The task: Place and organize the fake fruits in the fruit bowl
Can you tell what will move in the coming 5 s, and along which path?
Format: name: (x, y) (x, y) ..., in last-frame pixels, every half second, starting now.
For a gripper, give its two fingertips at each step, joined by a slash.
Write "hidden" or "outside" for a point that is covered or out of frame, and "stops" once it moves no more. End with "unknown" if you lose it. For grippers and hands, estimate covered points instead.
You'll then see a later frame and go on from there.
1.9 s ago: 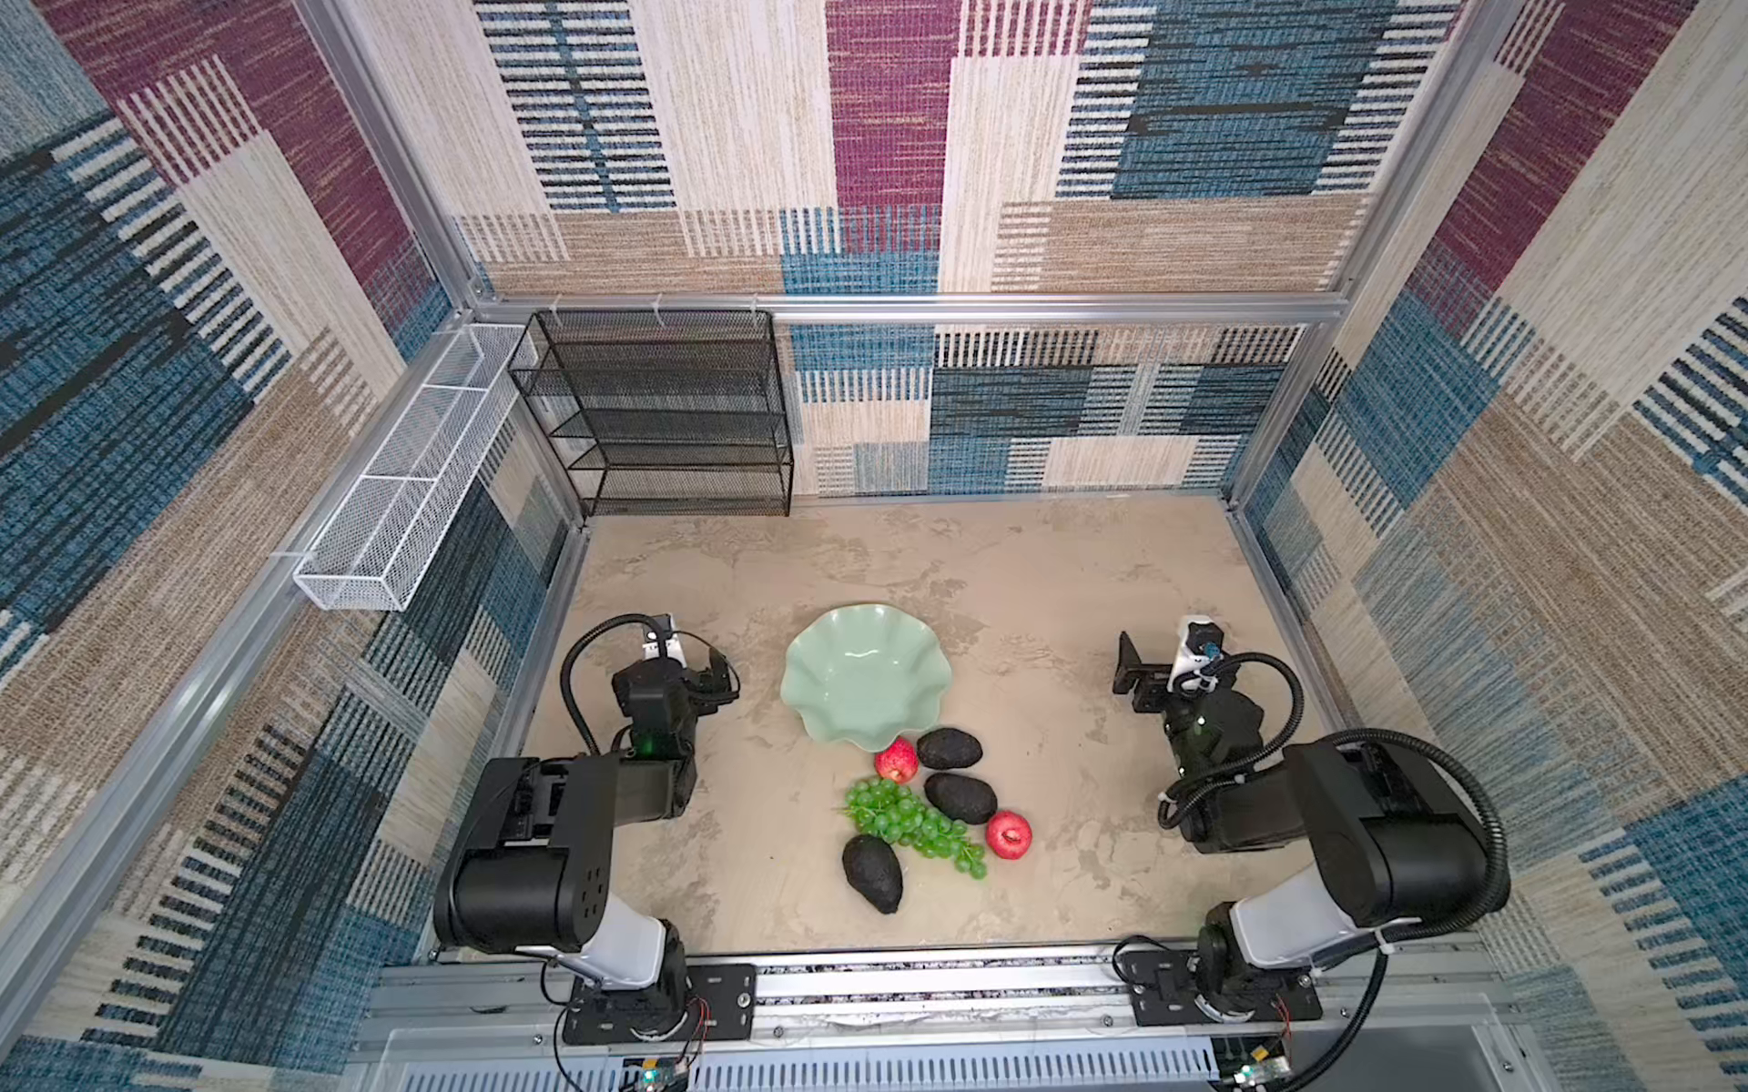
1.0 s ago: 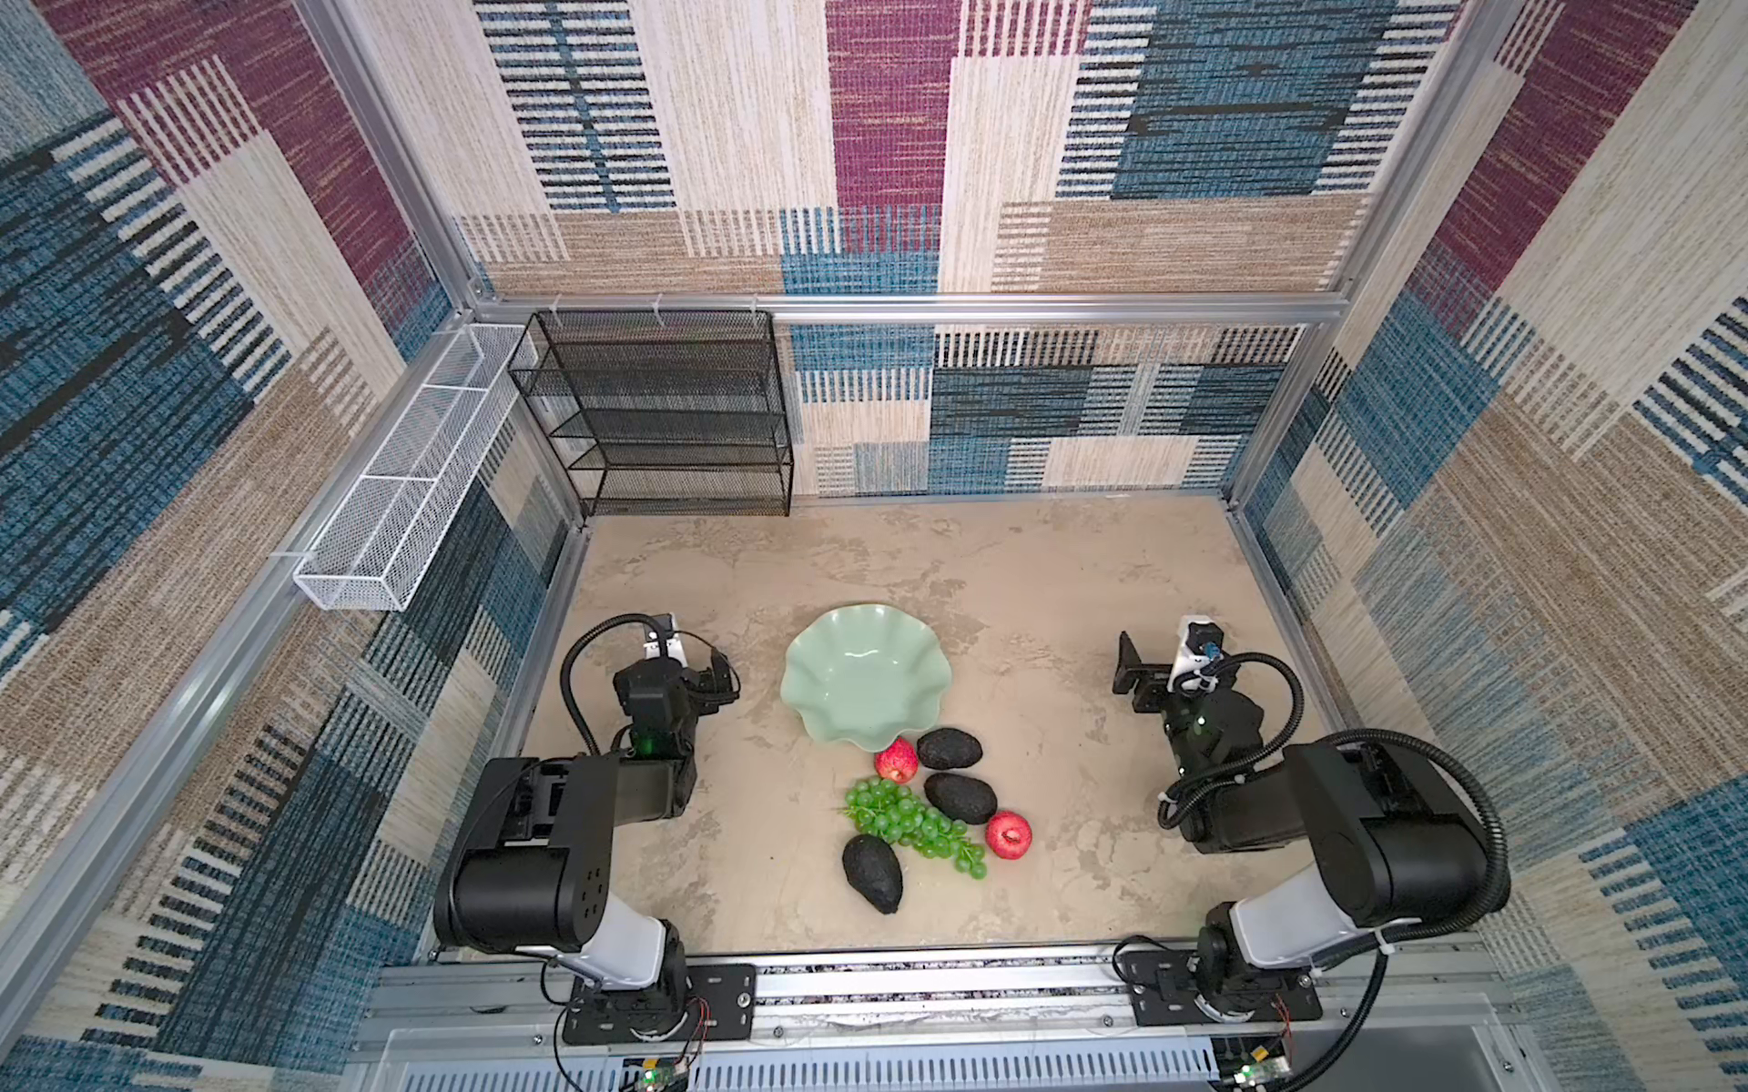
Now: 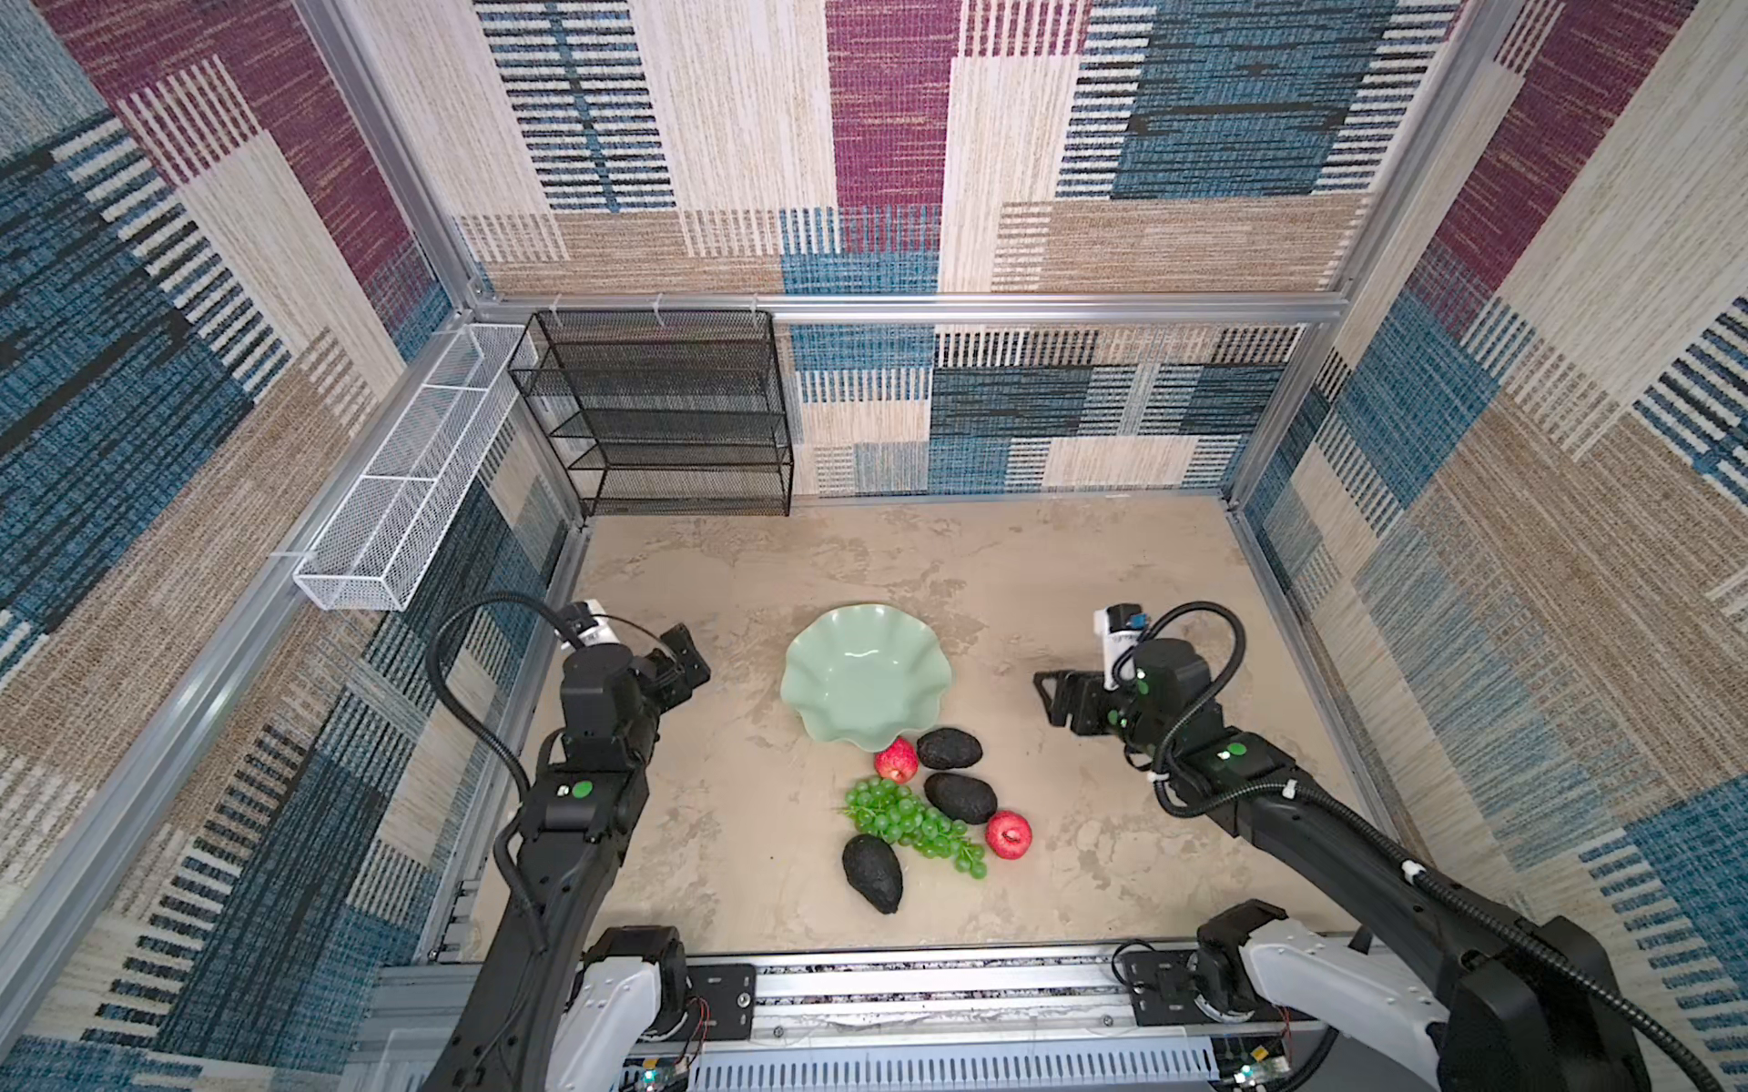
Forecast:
red apple: (1008, 835) (1008, 835) (1013, 833) (995, 744) (852, 668) stops
robot's left gripper: (615, 666)/(683, 629) (620, 675)/(684, 637) (623, 669)/(687, 633) (627, 678)/(689, 641) (634, 727)/(694, 688) (665, 756)/(718, 720) (730, 792)/(779, 767) (803, 847)/(864, 841) (839, 852)/(898, 850) (850, 849)/(888, 848) (849, 867)/(913, 875)
robot's right gripper: (1038, 677)/(1089, 677) (992, 817)/(1044, 810) (995, 828)/(1031, 826) (988, 748)/(1021, 746) (826, 666)/(855, 653) (824, 675)/(857, 662) (875, 616)/(931, 602) (961, 633)/(1022, 627) (985, 639)/(1047, 635) (994, 649)/(1056, 646) (997, 651)/(1060, 648)

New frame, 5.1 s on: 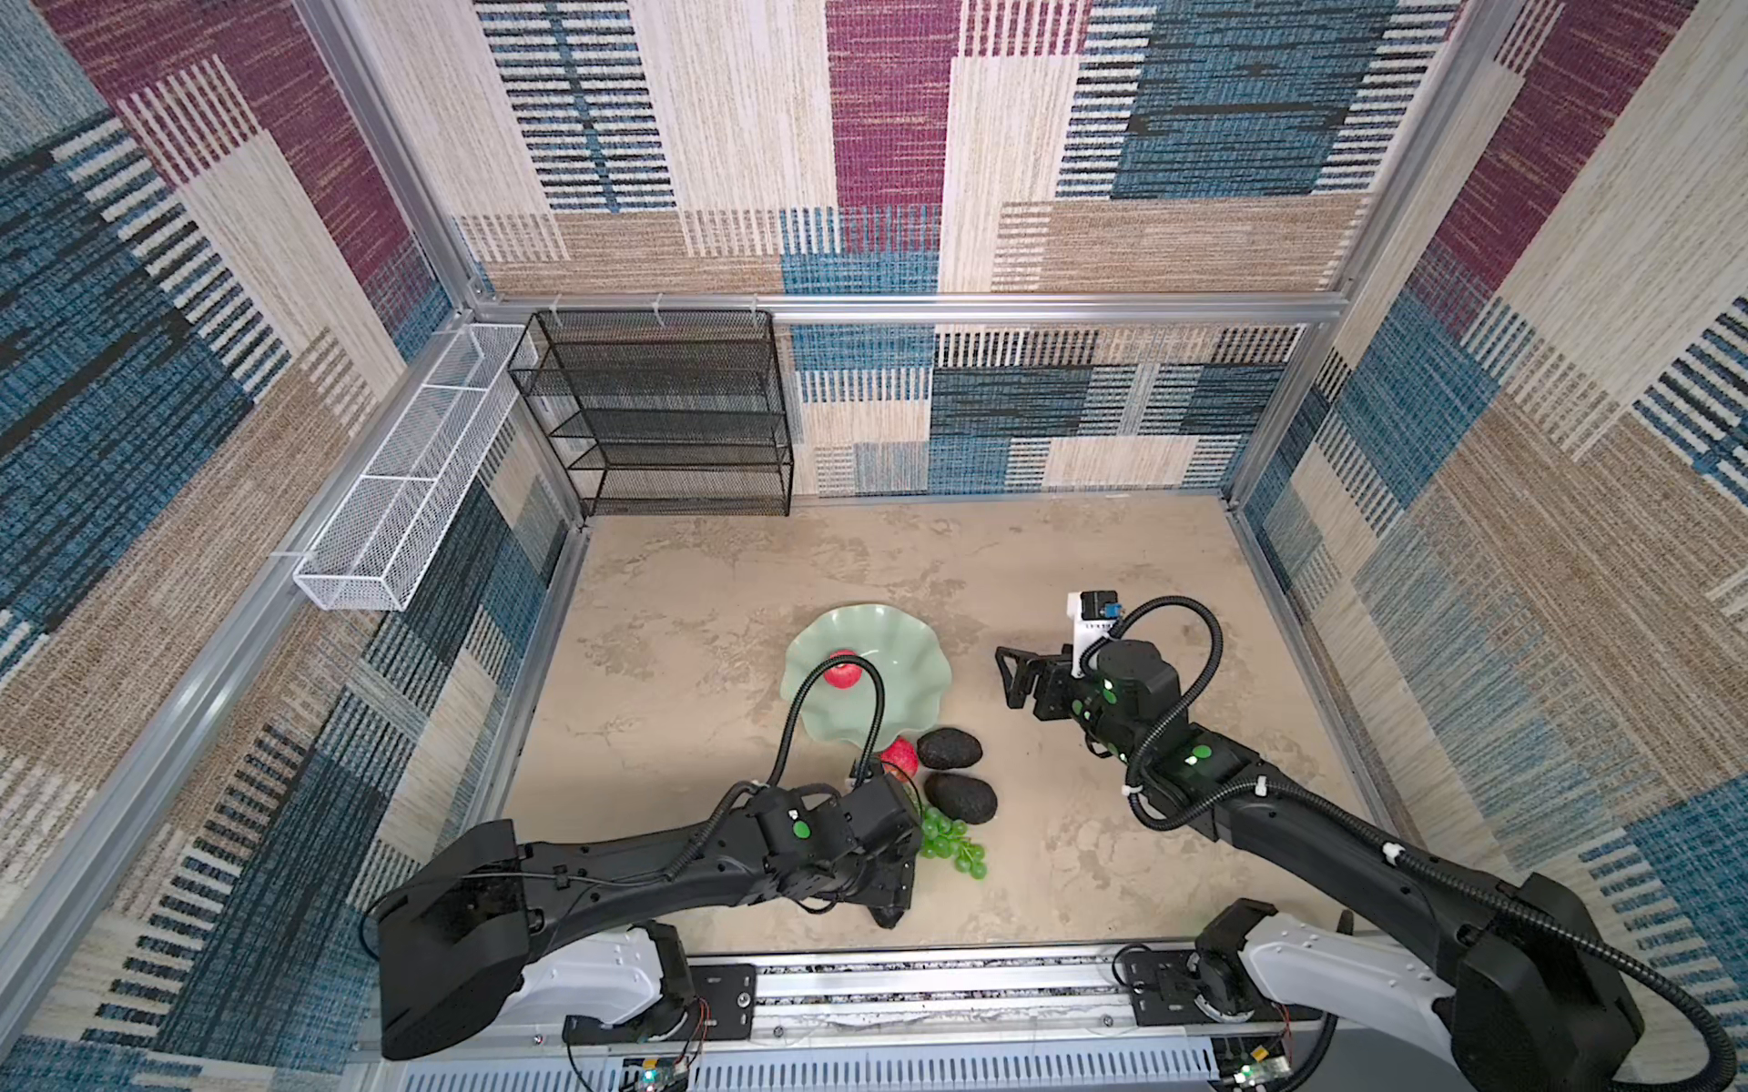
dark avocado: (888, 885) (869, 845) (866, 715) (885, 680) (877, 682) (877, 682) (877, 682) (877, 682) hidden (893, 677) (893, 677)
dark avocado: (959, 797) (959, 797) (959, 797) (959, 797) (959, 797) (953, 792) (1007, 766) (891, 691) (852, 696) stops
robot's left gripper: (852, 873)/(912, 881) (846, 832)/(890, 838) (862, 683)/(903, 689) (863, 677)/(903, 684) (844, 624)/(900, 630) (717, 675)/(786, 664) (714, 733)/(777, 713) (713, 755)/(774, 732) (706, 774)/(766, 749) (710, 774)/(770, 749) (718, 762)/(778, 739)
robot's right gripper: (999, 652)/(1061, 649) (1001, 654)/(1064, 651) (1006, 674)/(1068, 670) (1000, 719)/(1055, 711) (958, 798)/(1010, 778) (942, 794)/(973, 782) (1000, 773)/(1033, 766) (876, 690)/(906, 670) (837, 695)/(864, 672) (883, 699)/(927, 665) (943, 766)/(992, 730)

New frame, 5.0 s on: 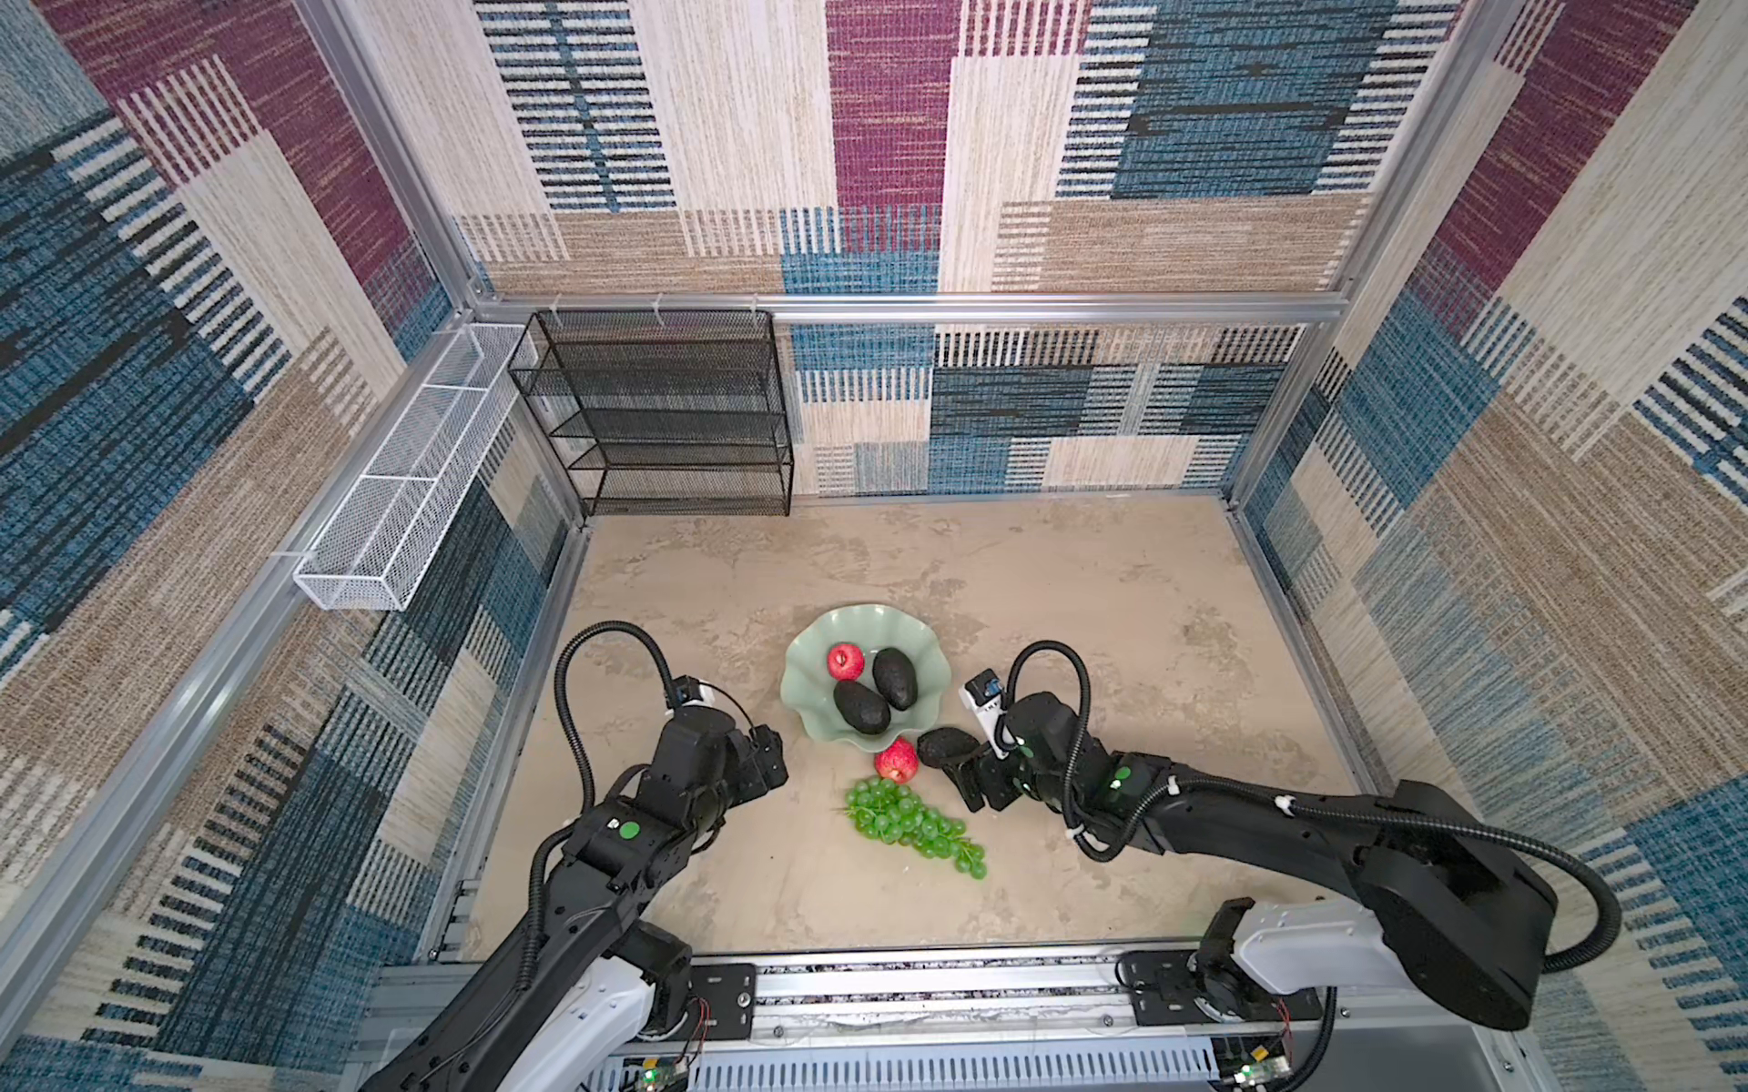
dark avocado: (948, 748) (963, 731) (984, 709) (901, 664) (855, 692) (838, 699) stops
red pomegranate: (896, 762) (896, 762) (896, 762) (896, 762) (896, 762) (896, 762) (896, 762) (896, 762) (896, 762) (918, 750) (942, 713)
robot's right gripper: (943, 766)/(992, 730) (937, 759)/(969, 734) (977, 742)/(1007, 725) (881, 673)/(909, 655) (834, 710)/(858, 687) (828, 719)/(863, 687) (897, 769)/(937, 743) (887, 772)/(928, 755) (874, 762)/(914, 749) (902, 762)/(931, 754) (929, 696)/(962, 688)

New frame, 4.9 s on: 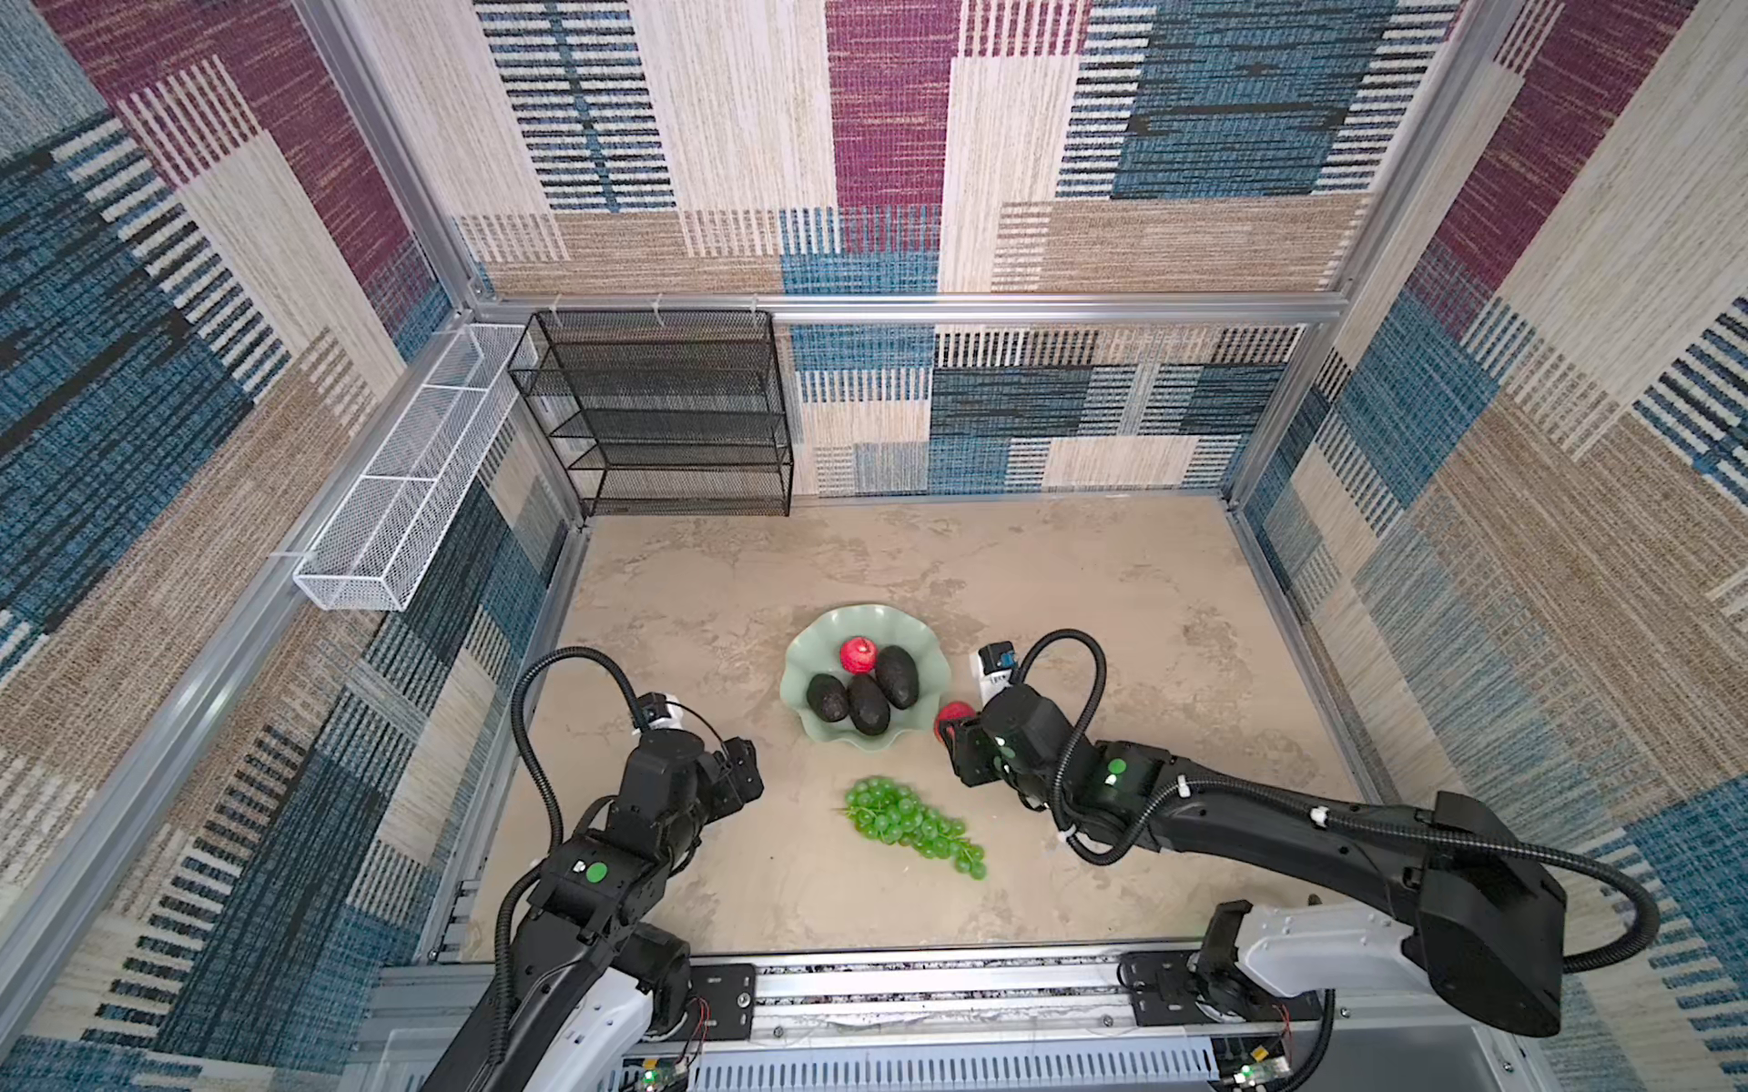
red pomegranate: (956, 723) (905, 682) (903, 693) (904, 704) (904, 704) (904, 704) (904, 704) hidden hidden (904, 704) (904, 704)
green grape bunch: (912, 824) (912, 824) (912, 824) (912, 824) (911, 823) (907, 816) (899, 759) (858, 682) (857, 686) (847, 672) (845, 672)
robot's left gripper: (689, 773)/(751, 747) (686, 770)/(748, 744) (685, 771)/(747, 746) (683, 768)/(746, 743) (682, 767)/(744, 741) (681, 768)/(744, 742) (679, 768)/(742, 742) (673, 763)/(737, 737) (674, 758)/(738, 733) (677, 750)/(741, 724) (660, 716)/(732, 693)
robot's right gripper: (941, 727)/(973, 720) (887, 681)/(918, 670) (877, 696)/(918, 678) (907, 804)/(950, 763) (888, 840)/(921, 790) (882, 832)/(898, 808) (880, 776)/(893, 756) (839, 689)/(856, 673) (838, 683)/(862, 664) (824, 658)/(858, 634) (927, 632)/(982, 598)

